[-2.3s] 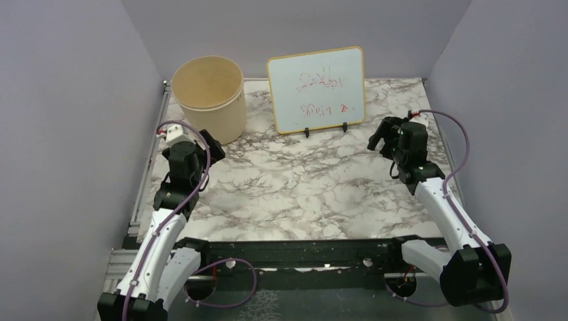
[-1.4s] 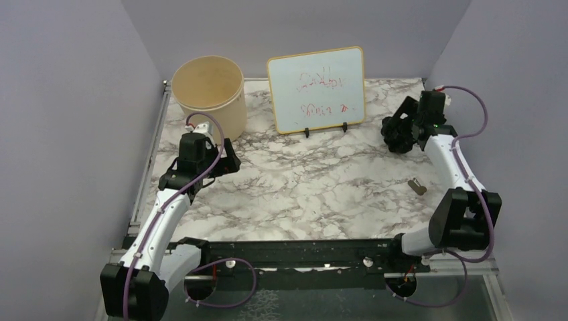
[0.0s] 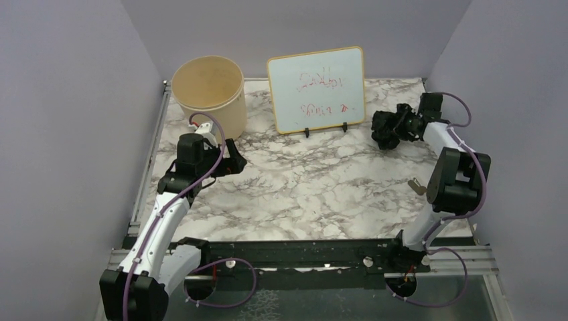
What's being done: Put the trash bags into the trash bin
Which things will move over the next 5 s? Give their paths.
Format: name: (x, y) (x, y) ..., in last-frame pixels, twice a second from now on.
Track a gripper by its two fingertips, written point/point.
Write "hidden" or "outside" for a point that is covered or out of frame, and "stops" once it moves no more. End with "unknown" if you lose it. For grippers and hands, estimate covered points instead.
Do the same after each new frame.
black trash bag: (389, 129) (360, 144) (326, 179) (312, 196) (308, 198) (310, 189) (312, 175) (305, 187) (303, 188) (303, 191) (305, 194)
robot's left gripper: (222, 163)/(245, 161) (223, 163)/(246, 160) (245, 167)/(266, 169) (278, 183)/(296, 183) (286, 185)/(299, 183) (296, 179)/(296, 179) (281, 176)/(299, 178) (298, 183)/(302, 183) (295, 180)/(295, 180) (286, 187)/(286, 187) (295, 191)/(296, 192)
robot's right gripper: (390, 133)/(391, 134) (380, 142)/(381, 142) (322, 187)/(335, 189) (320, 182)/(336, 183) (320, 201)/(323, 201) (321, 180)/(323, 180) (323, 172)/(323, 172) (316, 185)/(316, 185) (339, 178)/(340, 178) (306, 173)/(320, 172) (296, 171)/(296, 171)

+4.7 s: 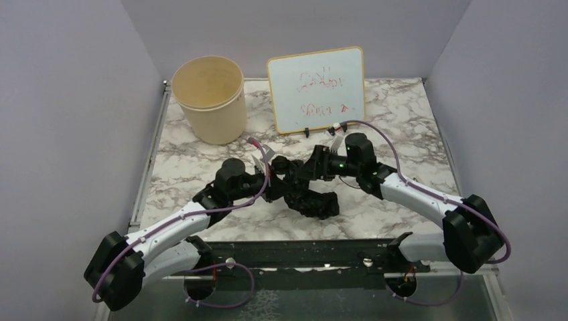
black trash bag: (304, 192) (307, 190) (315, 174) (325, 181) (324, 187) stops
robot's left gripper: (293, 188)/(293, 188) (289, 188)/(292, 190) (268, 173)/(289, 180) (270, 170)/(290, 174) (277, 180)/(295, 178) (289, 186)/(299, 184) (296, 190)/(296, 190) (293, 190)/(293, 190) stops
robot's right gripper: (294, 174)/(305, 174) (301, 163)/(301, 163) (316, 143)/(316, 143) (309, 161)/(313, 160) (305, 189)/(309, 187) (307, 193)/(309, 192) (307, 188)/(310, 187) (310, 172)/(310, 172) (304, 181)/(312, 176) (304, 176)/(313, 169) (303, 183)/(308, 178)

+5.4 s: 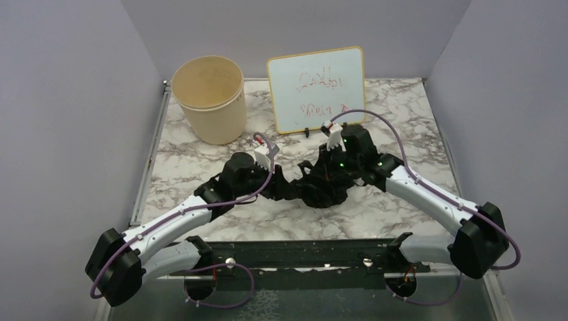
black trash bag: (320, 187) (321, 185) (322, 186) (321, 187) (321, 192) (322, 192) (333, 186) (327, 188) (325, 191) stops
robot's left gripper: (286, 184)/(294, 188) (284, 171)/(302, 171) (299, 190)/(312, 183) (298, 188)/(307, 177) (300, 187)/(306, 179) (305, 180)/(305, 180) (319, 170)/(319, 170) (311, 173)/(311, 173) (310, 179)/(310, 179) (308, 181)/(308, 181) (308, 185)/(308, 185)
robot's right gripper: (311, 172)/(311, 172) (327, 167)/(327, 167) (323, 174)/(323, 174) (318, 186)/(318, 186) (313, 193)/(313, 193) (322, 184)/(323, 184) (318, 165)/(329, 164) (321, 169)/(329, 169) (312, 169)/(323, 170) (305, 172)/(315, 176) (300, 170)/(304, 173)

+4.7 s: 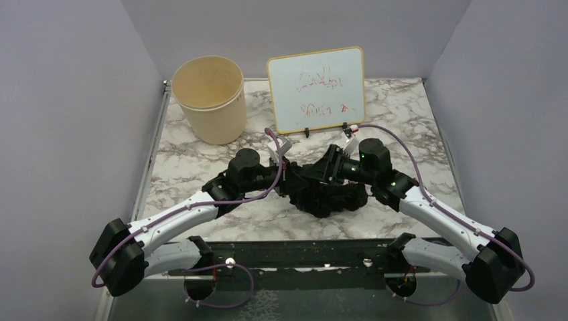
black trash bag: (325, 193) (324, 193) (323, 192) (321, 190) (321, 187) (320, 189) (315, 190) (311, 191) stops
robot's right gripper: (303, 172)/(310, 176) (299, 174)/(303, 176) (299, 175)/(301, 176) (304, 167)/(304, 167) (305, 162)/(306, 162) (312, 163)/(313, 164) (316, 164)/(319, 164) (312, 162)/(319, 164) (312, 152)/(324, 157) (308, 156)/(316, 161) (309, 153)/(309, 153)

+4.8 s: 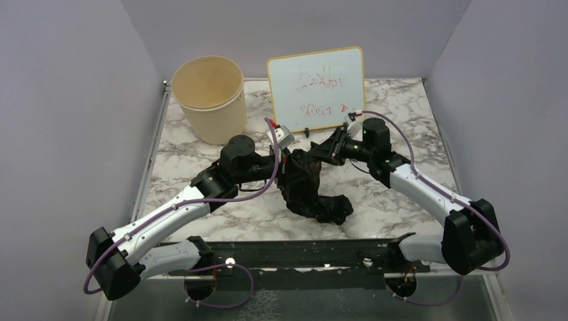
black trash bag: (308, 191) (308, 191) (308, 191) (309, 188) (320, 174) (334, 160) (330, 175) (328, 182) (328, 173) (326, 130) (320, 162)
robot's left gripper: (311, 174)/(311, 174) (310, 175)/(310, 175) (312, 176)/(312, 176) (309, 175)/(309, 175) (299, 165)/(299, 165) (299, 158)/(308, 164) (319, 169)/(325, 174) (325, 171)/(325, 171) (316, 155)/(316, 155) (317, 129)/(317, 129) (314, 156)/(314, 156)
robot's right gripper: (309, 153)/(310, 155) (308, 152)/(309, 155) (304, 146)/(304, 150) (302, 143)/(302, 144) (311, 144)/(311, 144) (322, 139)/(322, 139) (323, 149)/(323, 149) (323, 152)/(323, 152) (341, 142)/(341, 141) (338, 117)/(338, 117) (341, 140)/(341, 140)

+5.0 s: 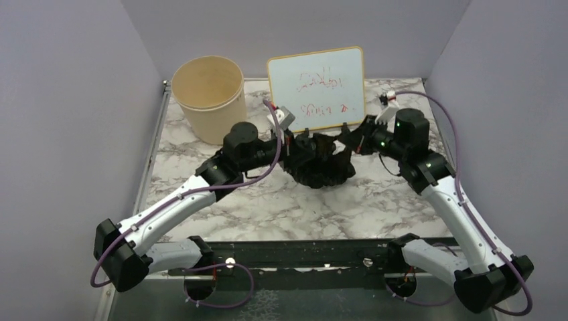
black trash bag: (319, 162) (311, 173) (327, 122) (322, 143) (318, 162) (321, 174) (334, 163) (336, 165) (337, 167) stops
robot's left gripper: (315, 155)/(315, 155) (312, 163)/(312, 163) (331, 81)/(331, 81) (291, 204)/(291, 204) (289, 174)/(289, 174) (292, 179)/(300, 184) (295, 183)/(303, 190) (314, 183)/(321, 192) (303, 172)/(315, 184) (276, 163)/(297, 173) (273, 166)/(292, 170)
robot's right gripper: (341, 138)/(341, 138) (338, 161)/(338, 161) (328, 71)/(328, 71) (343, 186)/(343, 186) (351, 165)/(351, 165) (335, 156)/(335, 156) (337, 114)/(337, 114) (359, 104)/(359, 104) (336, 131)/(336, 131) (334, 137)/(334, 137) (334, 137)/(334, 137)

